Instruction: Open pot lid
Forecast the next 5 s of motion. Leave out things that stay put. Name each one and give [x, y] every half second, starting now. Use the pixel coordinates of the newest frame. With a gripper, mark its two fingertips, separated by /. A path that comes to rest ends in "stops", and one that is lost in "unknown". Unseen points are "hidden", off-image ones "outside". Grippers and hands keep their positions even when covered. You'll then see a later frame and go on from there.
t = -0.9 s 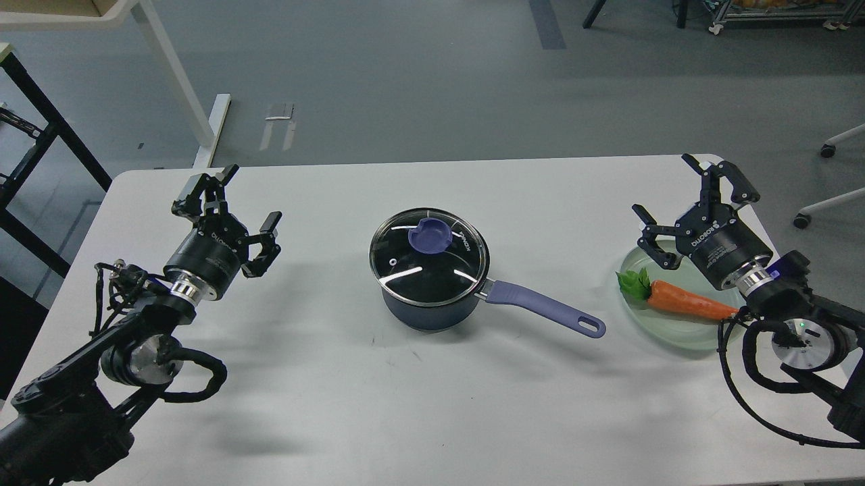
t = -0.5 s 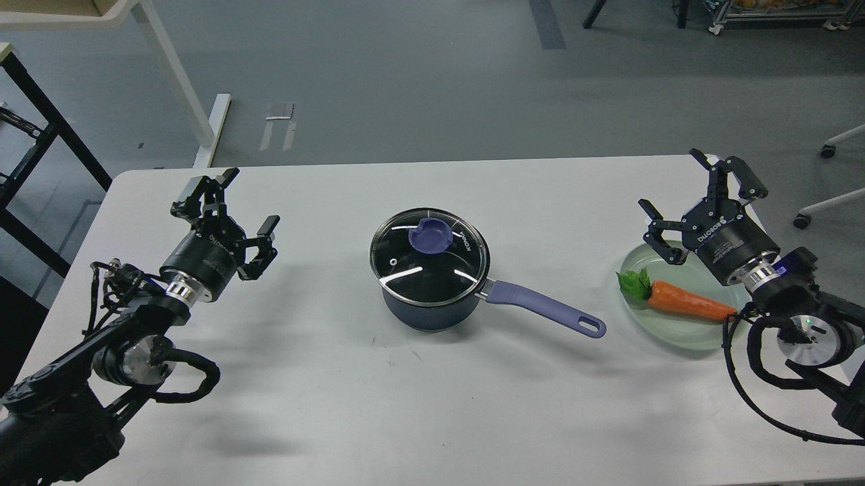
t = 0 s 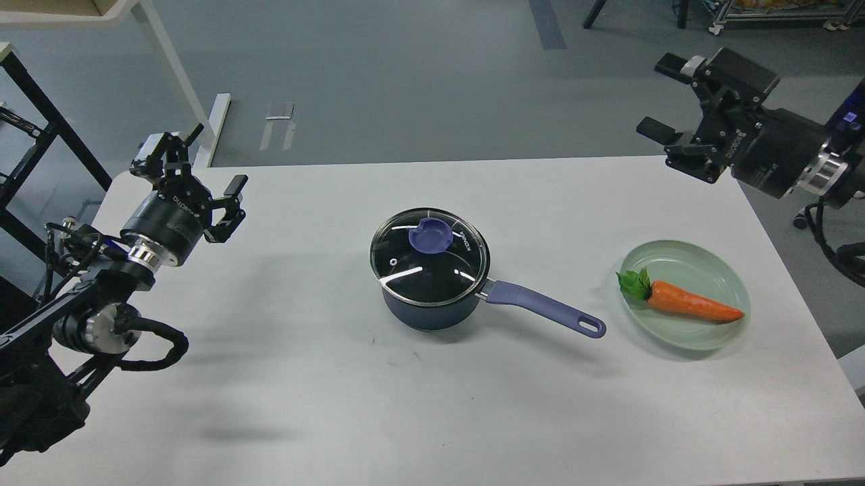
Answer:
glass lid with blue knob: [430, 257] [430, 257] [430, 257] [430, 257] [430, 257] [430, 257] [430, 257] [430, 257] [430, 258] [432, 261] [432, 231]
robot's left gripper: [194, 127]/[236, 173] [198, 119]/[242, 166] [200, 118]/[244, 165] [206, 115]/[250, 163] [210, 113]/[254, 162] [302, 94]/[305, 132] [412, 188]/[380, 172] [443, 241]/[415, 196] [450, 266]/[425, 220] [456, 250]/[444, 228] [460, 222]/[449, 202]
robot's right gripper: [655, 66]/[638, 122] [542, 257]/[570, 233] [542, 329]/[564, 291] [549, 329]/[564, 300] [544, 329]/[553, 311] stops

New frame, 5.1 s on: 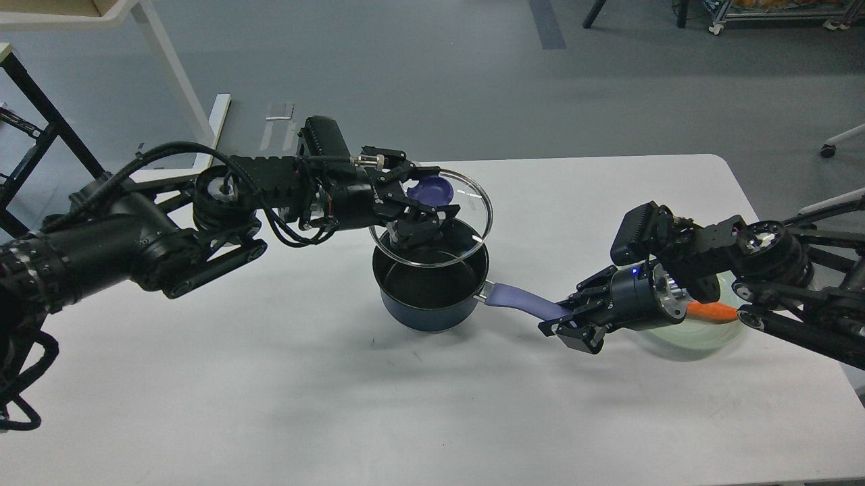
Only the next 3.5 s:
glass lid with blue knob: [431, 217] [266, 236] [205, 315] stops
robot's left gripper: [454, 202]/[443, 181] [293, 214]/[281, 193] [222, 302]/[206, 282] [225, 312]/[195, 280] [231, 224]/[192, 201] [164, 79]/[179, 132] [160, 93]/[181, 147] [163, 100]/[185, 153]
robot's right gripper: [544, 330]/[551, 315] [543, 328]/[550, 313] [541, 327]/[549, 312] [543, 326]/[550, 311] [543, 327]/[550, 311] [541, 331]/[551, 311] [547, 321]/[569, 282] [617, 85]/[630, 117]

